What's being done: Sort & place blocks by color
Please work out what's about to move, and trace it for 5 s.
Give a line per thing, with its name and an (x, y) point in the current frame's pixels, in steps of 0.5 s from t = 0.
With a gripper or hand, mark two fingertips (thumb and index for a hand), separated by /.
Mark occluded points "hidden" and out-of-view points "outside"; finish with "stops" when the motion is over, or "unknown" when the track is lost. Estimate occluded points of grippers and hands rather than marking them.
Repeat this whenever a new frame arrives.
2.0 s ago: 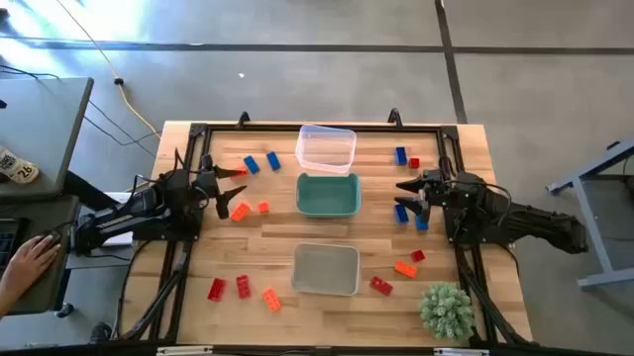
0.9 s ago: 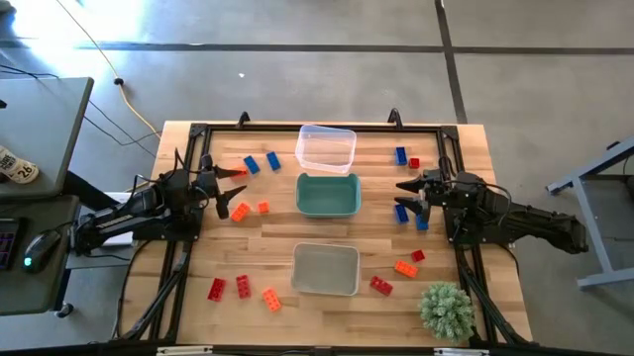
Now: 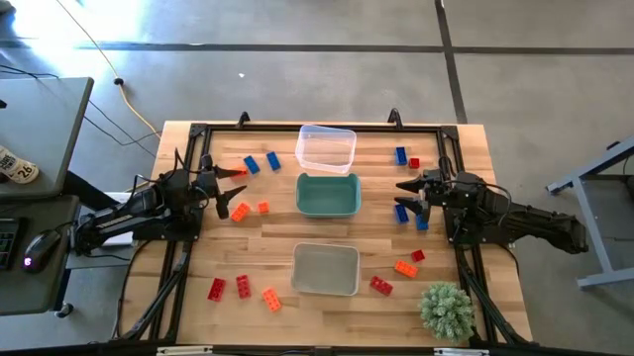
blue block: (401, 213) (401, 213) (401, 213) (401, 213) (401, 213) (401, 213) (401, 213) (401, 213) (401, 213) (390, 211) (358, 175)
robot's left gripper: (243, 173)/(247, 186) (243, 173)/(247, 186) (243, 173)/(247, 186) (242, 172)/(246, 185) (244, 174)/(247, 186) (242, 168)/(246, 179) (241, 166)/(245, 176) (239, 160)/(242, 171) (235, 155)/(240, 165) (235, 155)/(241, 166) (233, 152)/(238, 161)
robot's right gripper: (394, 198)/(396, 186) (394, 198)/(396, 186) (394, 192)/(398, 181) (401, 174)/(402, 167) (410, 163)/(414, 158) (400, 190)/(413, 190) (394, 207)/(409, 204) (392, 210)/(408, 207) (391, 214)/(403, 212) (383, 209)/(390, 207) (363, 164)/(370, 163)

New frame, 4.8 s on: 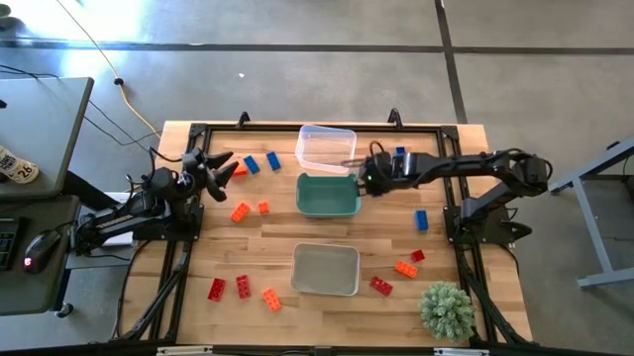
blue block: (364, 186) (348, 152) (336, 132) (332, 150) (327, 158) stops
orange block: (238, 172) (238, 172) (238, 172) (238, 172) (238, 172) (238, 172) (238, 172) (238, 172) (238, 172) (239, 173) (261, 176)
robot's left gripper: (234, 154)/(239, 162) (230, 149)/(234, 155) (223, 142)/(226, 146) (230, 136)/(239, 142) (235, 143)/(246, 152) (235, 156)/(245, 165) (235, 160)/(243, 170) (233, 162)/(239, 172) (232, 168)/(237, 179) (235, 172)/(237, 175) (250, 168)/(252, 172)
robot's right gripper: (368, 184)/(375, 183) (344, 128)/(349, 126) (332, 137)/(336, 134) (331, 146)/(337, 141) (327, 140)/(334, 132) (328, 127)/(333, 116) (329, 126)/(335, 116) (327, 127)/(334, 118) (326, 130)/(333, 121) (332, 158)/(339, 150) (339, 200)/(346, 189)

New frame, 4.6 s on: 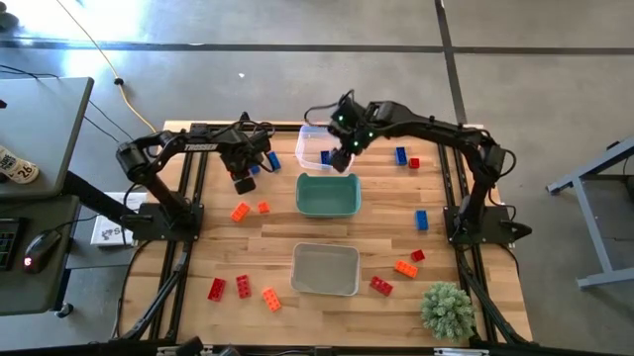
orange block: (239, 173) (264, 176) (289, 179) (306, 184) (319, 191) (344, 199) (349, 201) stops
red block: (381, 286) (381, 286) (381, 286) (381, 286) (381, 286) hidden hidden hidden hidden (371, 266) hidden
robot's left gripper: (236, 172)/(238, 175) (254, 168)/(256, 171) (289, 170)/(290, 174) (305, 185)/(305, 190) (309, 190)/(310, 198) (313, 192)/(315, 202) (305, 199)/(306, 211) (263, 190)/(266, 202) (238, 189)/(243, 200) (228, 188)/(235, 198) (237, 172)/(244, 181)
robot's right gripper: (333, 164)/(340, 155) (340, 204)/(347, 194) (356, 241)/(362, 228) (366, 265)/(373, 251) (381, 285)/(388, 271) (381, 294)/(390, 279) (379, 291)/(388, 277) (383, 288)/(389, 278) (382, 286)/(386, 280) (384, 277)/(389, 271) (356, 259)/(360, 252)

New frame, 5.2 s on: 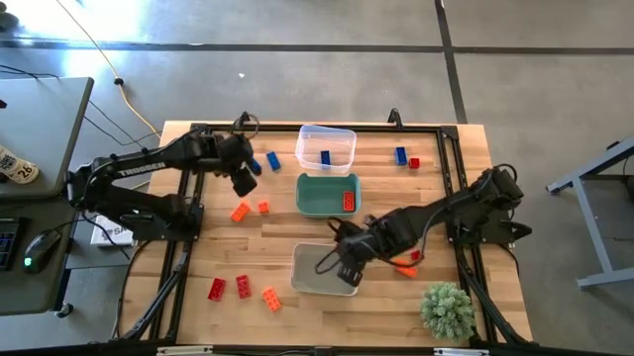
blue block: (254, 166) hidden hidden hidden (254, 165) (254, 165) (267, 160) hidden hidden (295, 140) (305, 144)
hand on the left: outside outside (191, 351)/(197, 335) (193, 350)/(199, 334) (195, 348)/(203, 332) (199, 346)/(206, 330) (204, 346)/(211, 329) (206, 349)/(212, 334) (211, 351)/(217, 338) (232, 350)/(235, 337) (247, 345)/(251, 329)
robot's left gripper: (240, 163)/(247, 172) (256, 157)/(260, 166) (256, 150)/(259, 160) (262, 142)/(257, 152) (253, 154)/(247, 162) (251, 156)/(244, 164) (254, 159)/(247, 166) (252, 161)/(248, 166) (262, 154)/(261, 160) (285, 140)/(284, 147) (307, 141)/(305, 148)
robot's right gripper: (345, 257)/(349, 250) (339, 263)/(341, 256) (337, 276)/(338, 267) (337, 277)/(338, 267) (336, 276)/(337, 262) (334, 275)/(336, 260) (334, 274)/(336, 260) (332, 272)/(336, 258) (332, 260)/(337, 247) (348, 235)/(356, 223) (355, 228)/(366, 218)

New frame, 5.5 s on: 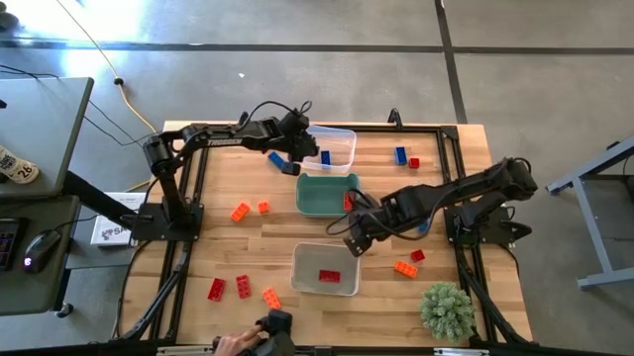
hand on the left: (258, 341)/(261, 326) (269, 336)/(264, 325) (270, 341)/(263, 330) outside outside outside outside outside outside outside outside
robot's left gripper: (309, 146)/(308, 154) (314, 144)/(312, 156) (313, 140)/(311, 153) (300, 144)/(301, 159) (292, 159)/(295, 175) (293, 163)/(296, 178) (292, 162)/(296, 177) (292, 162)/(296, 177) (293, 161)/(296, 177) (291, 162)/(294, 178) (268, 171)/(272, 186)
robot's right gripper: (357, 239)/(369, 230) (365, 253)/(377, 243) (379, 261)/(390, 249) (397, 263)/(405, 250) (403, 266)/(410, 253) (404, 270)/(410, 256) (404, 273)/(410, 260) (395, 274)/(401, 262) (397, 278)/(403, 265) (400, 278)/(405, 267) (392, 271)/(396, 265)

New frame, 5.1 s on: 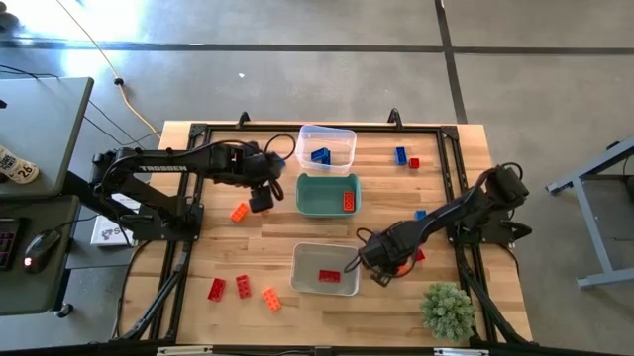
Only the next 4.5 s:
orange block: (398, 266) (384, 237) (363, 201) (345, 176) (343, 190) (339, 192) (333, 193) stops
red block: (217, 289) (217, 289) (217, 289) (217, 289) (217, 289) hidden hidden hidden hidden (239, 276)
robot's left gripper: (265, 172)/(269, 186) (258, 180)/(261, 194) (252, 201)/(257, 214) (241, 224)/(249, 235) (218, 252)/(227, 263) (207, 276)/(220, 284) (207, 285)/(221, 290) (210, 285)/(224, 290) (213, 286)/(225, 291) (227, 278)/(233, 282)
robot's right gripper: (391, 268)/(395, 262) (383, 236)/(388, 232) (351, 188)/(356, 184) (338, 182)/(341, 176) (339, 196)/(341, 189) (337, 199)/(342, 183) (337, 198)/(341, 182) (337, 194)/(341, 177) (338, 190)/(343, 172) (341, 184)/(346, 166)

